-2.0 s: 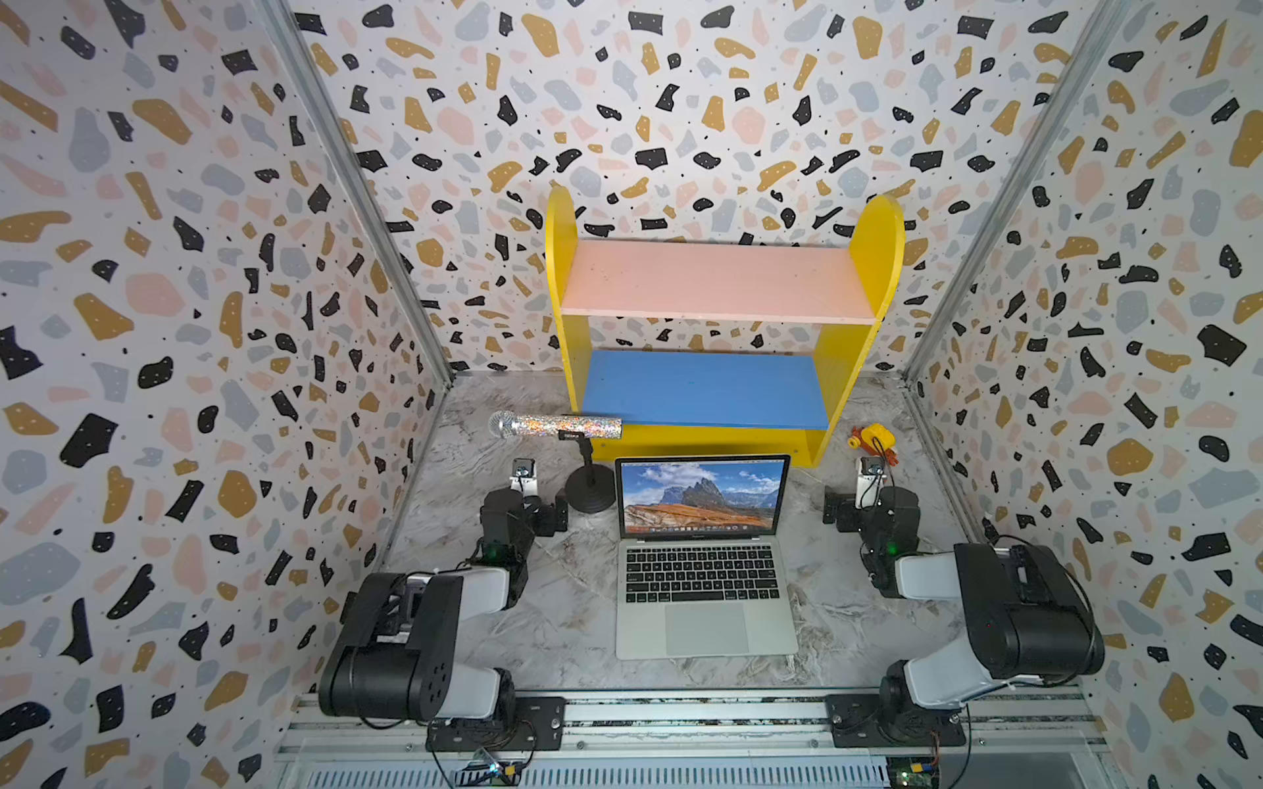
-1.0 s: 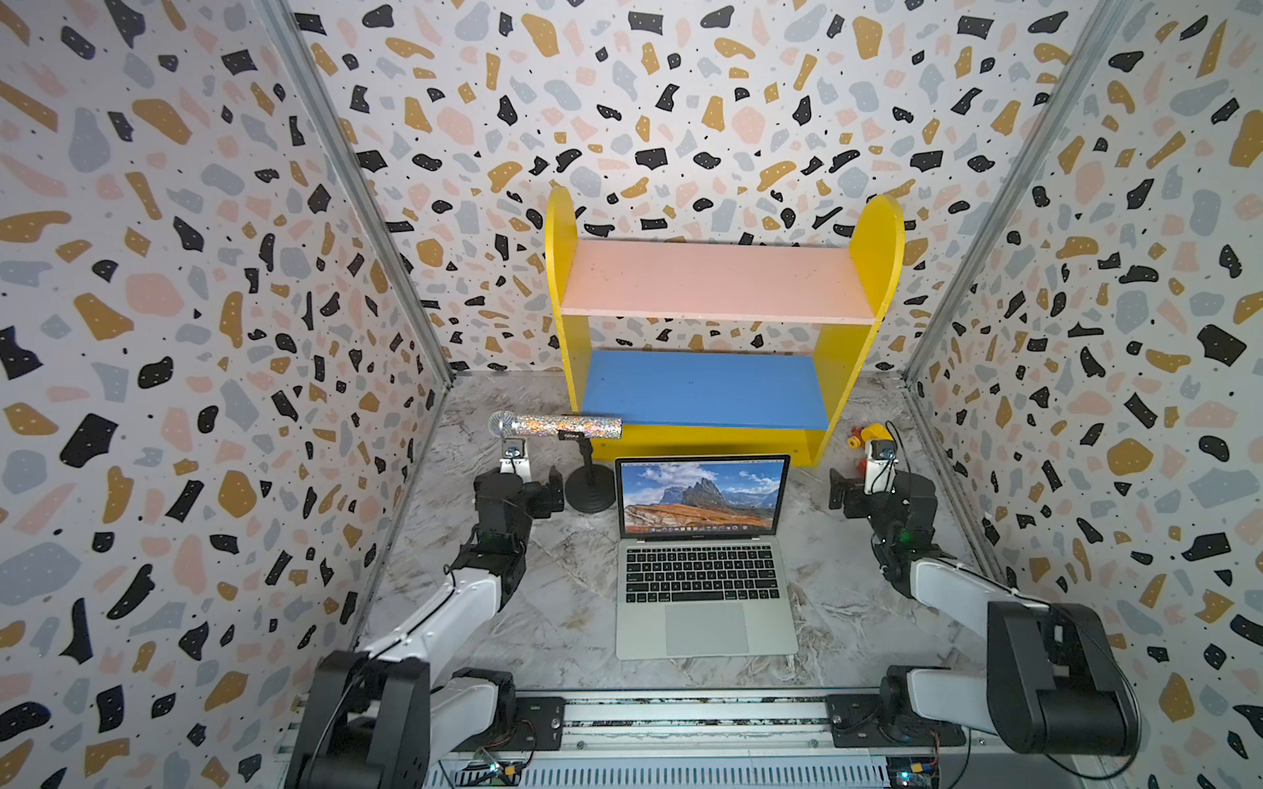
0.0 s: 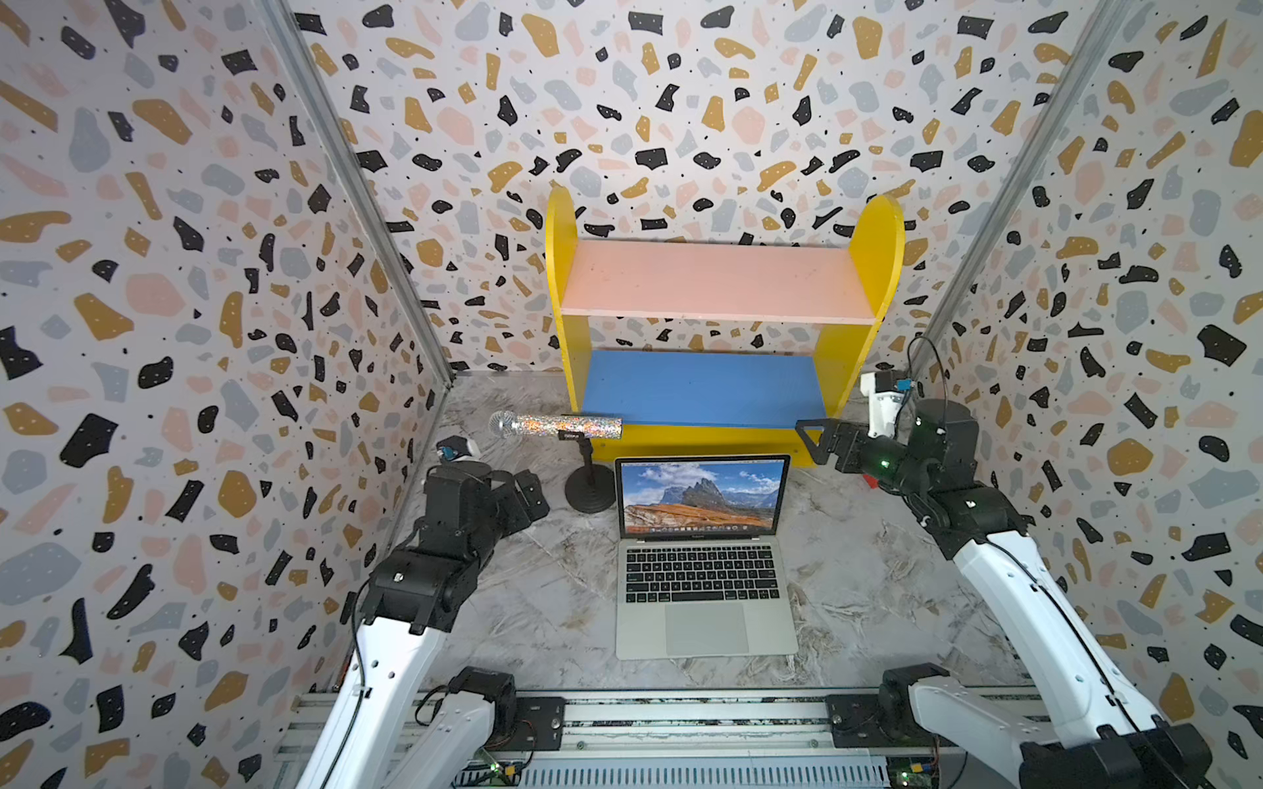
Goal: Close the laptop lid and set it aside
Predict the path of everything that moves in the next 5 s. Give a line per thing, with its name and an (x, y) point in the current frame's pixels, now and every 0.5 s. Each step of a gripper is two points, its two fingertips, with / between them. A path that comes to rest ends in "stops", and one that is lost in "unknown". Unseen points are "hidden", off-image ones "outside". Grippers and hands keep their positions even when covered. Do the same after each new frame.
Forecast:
robot's left gripper: (480, 503)/(536, 479) (504, 531)/(558, 515) (561, 589)/(606, 571) (598, 619)/(645, 613) (615, 621)/(662, 617) stops
robot's right gripper: (798, 423)/(834, 428) (718, 434)/(745, 421) (695, 442)/(708, 436) (693, 439)/(696, 437) (691, 449)/(691, 448) (695, 456)/(695, 455) (688, 462)/(687, 461) (682, 472)/(681, 471) (682, 477)/(682, 475) (684, 482)/(684, 481) (691, 489)/(690, 488)

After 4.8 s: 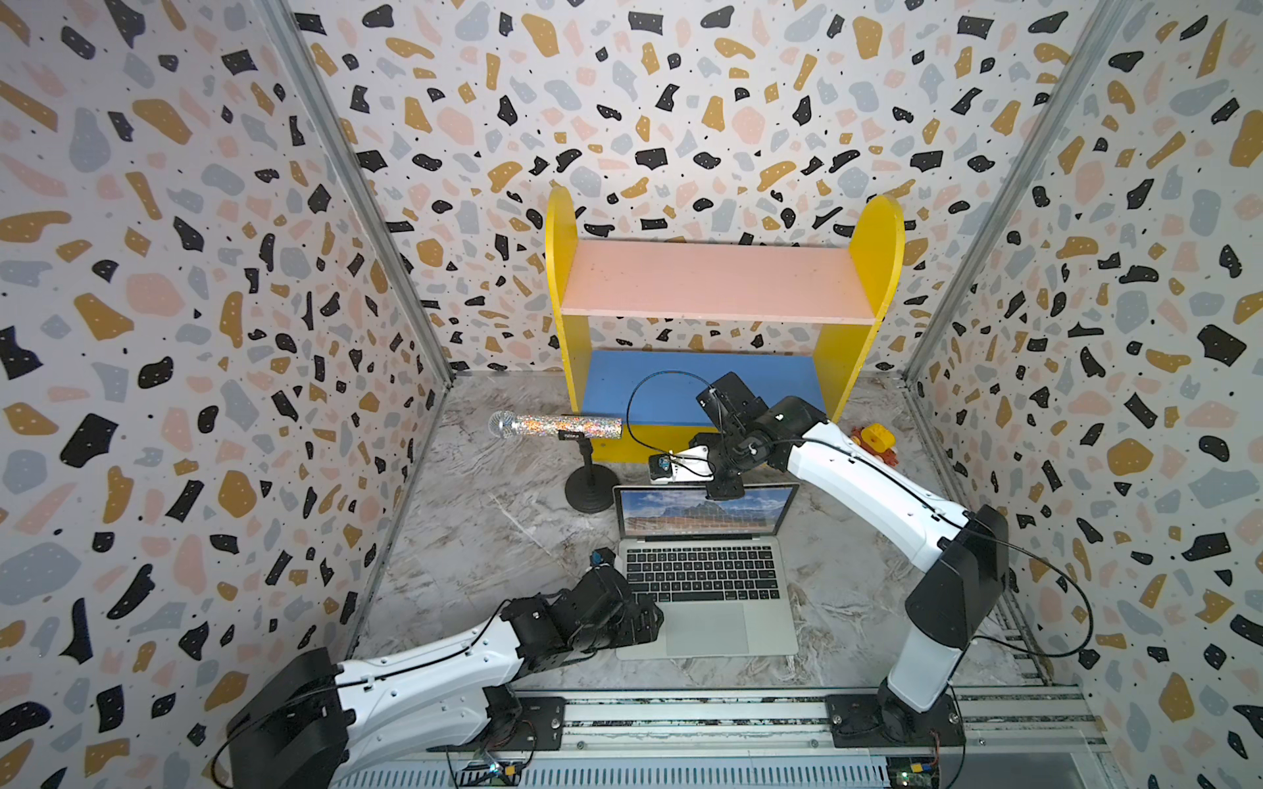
silver laptop: (705, 570) (705, 574) (705, 577) (705, 579) (705, 583) (705, 589) stops
robot's left gripper: (615, 625)/(661, 617) (615, 625)/(661, 616) (607, 628)/(654, 619) (600, 629)/(646, 619) (591, 622)/(636, 611) (578, 620)/(622, 610) (570, 609)/(617, 602) (569, 596)/(617, 592) (569, 576)/(617, 576) (595, 564)/(641, 573) (607, 563)/(653, 574)
robot's right gripper: (688, 487)/(687, 485) (696, 495)/(696, 493) (699, 500)/(699, 498) (700, 506)/(700, 504) (701, 513)/(701, 511) (703, 522)/(703, 521) (710, 533)/(709, 531) (711, 540)/(710, 539) (716, 546)/(716, 544) (720, 556)/(720, 554) (722, 566)/(722, 564)

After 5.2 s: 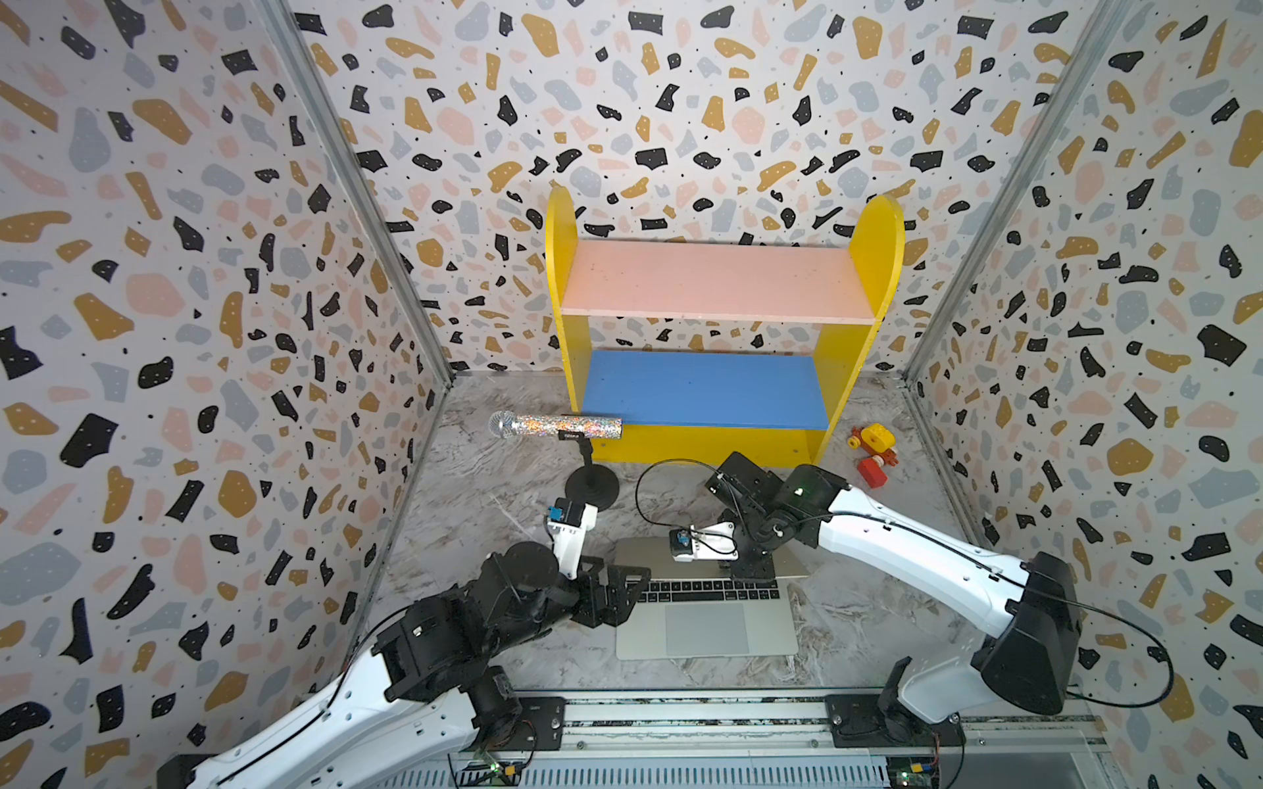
robot's left gripper: (605, 562)/(651, 573) (602, 562)/(647, 572) (600, 565)/(646, 573) (599, 569)/(645, 576) (597, 579)/(644, 586) (595, 591)/(642, 598) (594, 599)/(642, 606) (594, 603)/(642, 609) (594, 606)/(643, 611) stops
robot's right gripper: (723, 568)/(723, 566) (723, 575)/(723, 574) (724, 590)/(724, 588) (726, 599)/(726, 597) (729, 604)/(729, 603) (730, 612)/(730, 610) (730, 620)/(730, 619) (730, 625)/(730, 623) (731, 625)/(731, 624) (726, 633)/(737, 581) (747, 586)/(784, 546)

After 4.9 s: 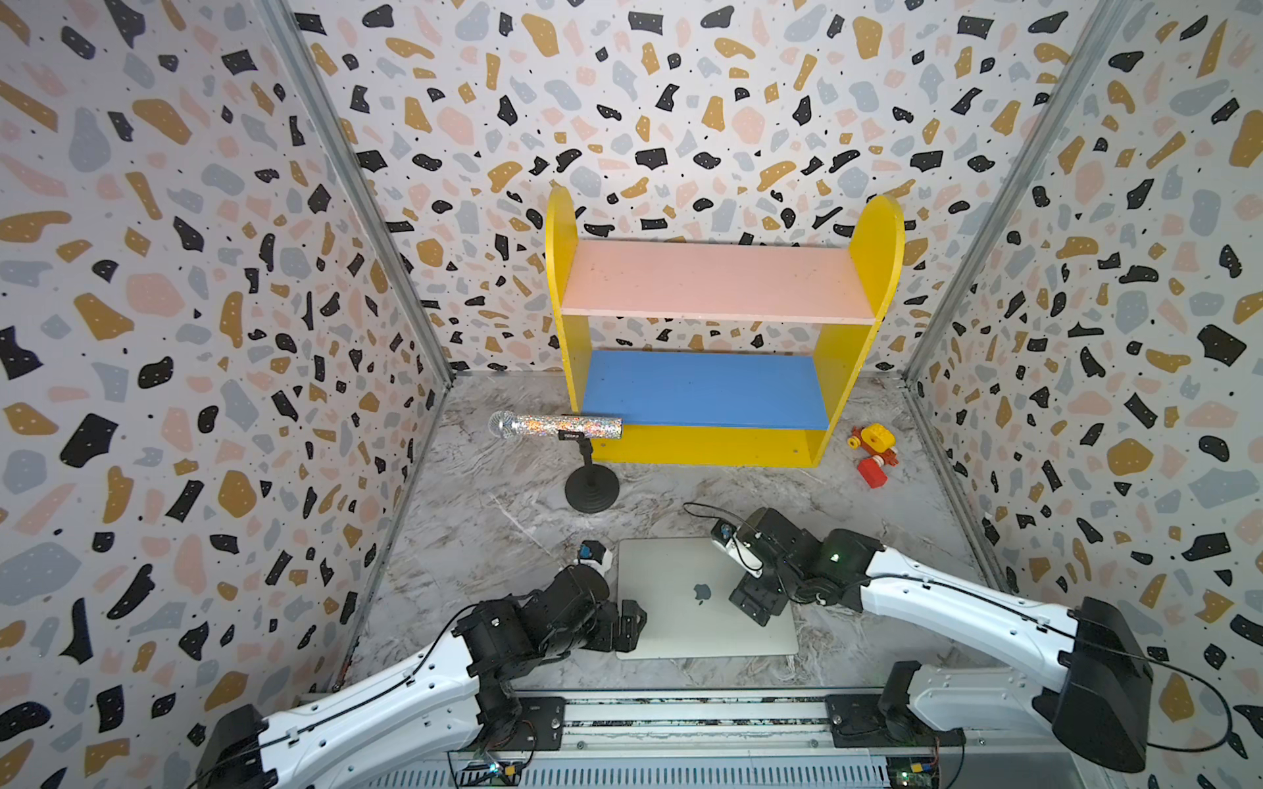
silver laptop: (705, 598) (705, 598) (705, 598) (703, 596) (703, 591) (699, 588) (695, 581) (695, 576) (696, 565) (698, 555) (700, 538)
robot's left gripper: (596, 613)/(645, 618) (603, 618)/(650, 620) (604, 629)/(643, 625) (613, 635)/(647, 625) (622, 627)/(651, 613) (621, 628)/(649, 613) (624, 629)/(647, 615) (626, 628)/(642, 618) (627, 624)/(641, 614) (630, 617)/(641, 607) (635, 594)/(642, 585)
robot's right gripper: (739, 597)/(770, 550) (770, 581)/(818, 567) (768, 599)/(805, 615) (763, 597)/(792, 618) (763, 589)/(786, 608) (765, 592)/(780, 609) (766, 581)/(775, 595) (768, 581)/(774, 590) (771, 575)/(773, 580) (773, 564)/(775, 570) (782, 536)/(782, 542)

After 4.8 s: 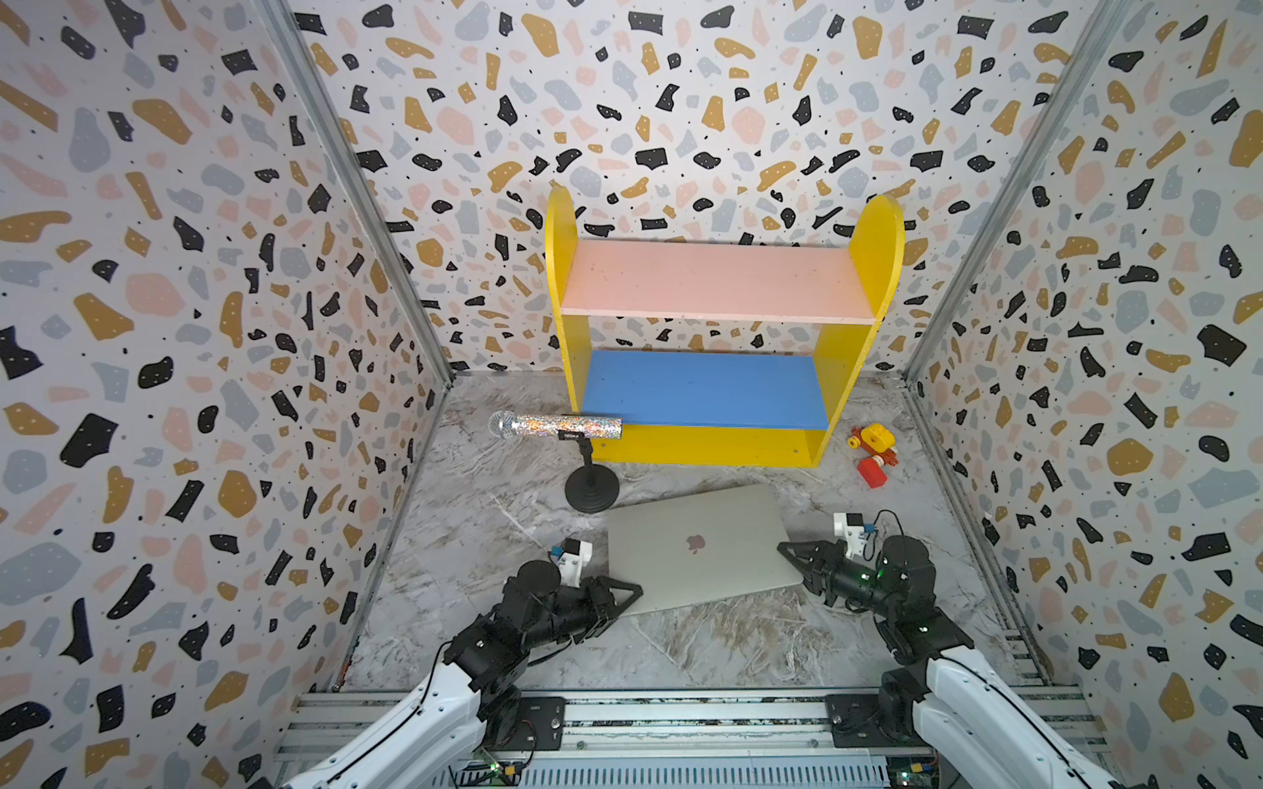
silver laptop: (699, 548) (701, 522) (704, 496) (708, 466) (713, 433) (715, 402) (716, 382) (718, 361) (718, 341) (717, 325) (720, 314)
robot's left gripper: (633, 602)/(642, 593) (637, 574)/(641, 567) (638, 544)/(640, 540) (642, 515)/(643, 511) (645, 486)/(647, 483) (648, 451)/(650, 447) (648, 423)/(650, 419) (649, 408)/(651, 404) (649, 387)/(651, 382) (649, 363)/(650, 358) (649, 346)/(650, 340)
robot's right gripper: (779, 547)/(779, 552) (785, 526)/(784, 531) (792, 503)/(790, 508) (804, 473)/(801, 477) (811, 441)/(808, 445) (813, 406)/(810, 412) (815, 384)/(812, 389) (815, 372)/(812, 378) (815, 353)/(812, 359) (808, 340)/(806, 346) (808, 331)/(806, 338)

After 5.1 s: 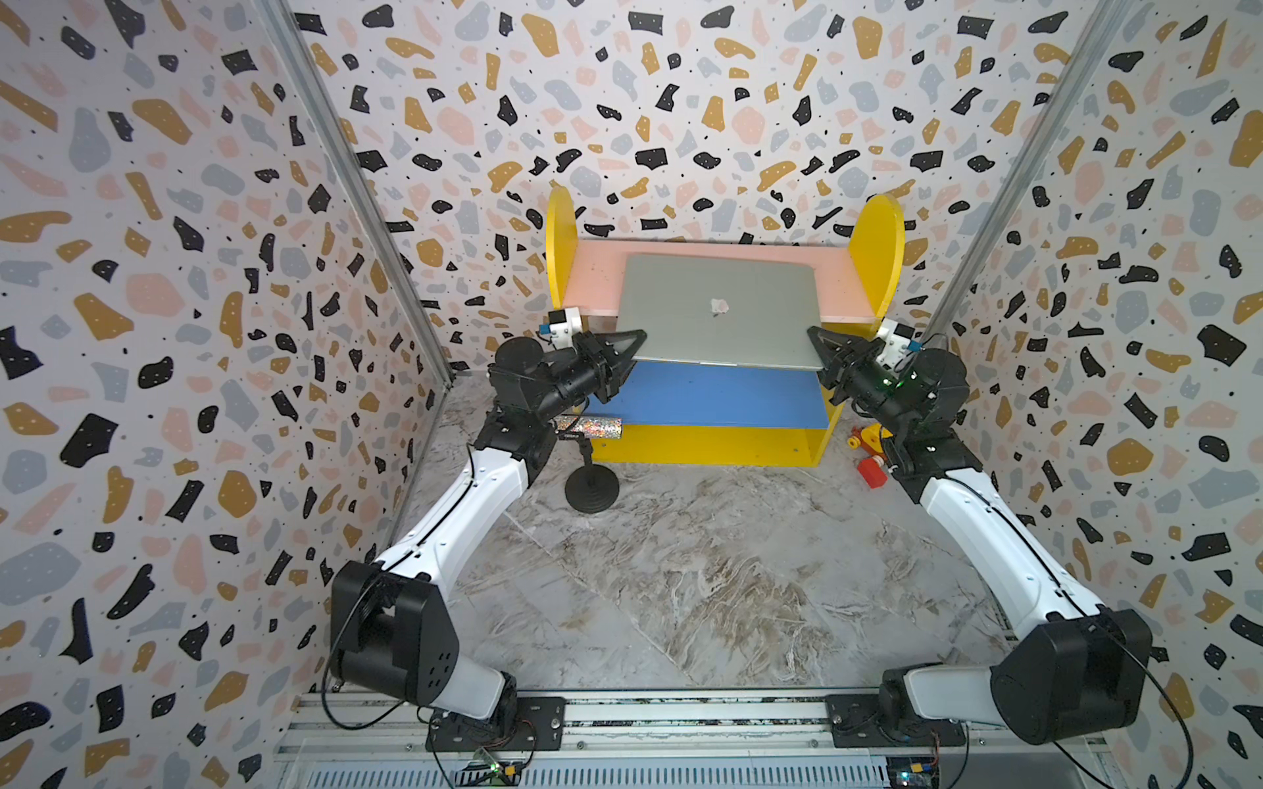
robot's left gripper: (649, 343)/(649, 337) (651, 333)/(651, 327) (652, 325)/(651, 319) (652, 324)/(652, 314) (662, 327)/(660, 308) (666, 330)/(662, 302) (666, 330)/(661, 296) (665, 331)/(658, 290) (651, 345)/(649, 308) (641, 354)/(643, 327) (641, 360)/(641, 359)
robot's right gripper: (808, 330)/(806, 336) (808, 321)/(806, 327) (807, 313)/(805, 319) (803, 311)/(800, 320) (789, 311)/(785, 326) (793, 313)/(787, 335) (802, 313)/(796, 338) (812, 314)/(806, 340) (822, 330)/(819, 350) (827, 347)/(826, 360) (823, 360)/(823, 361)

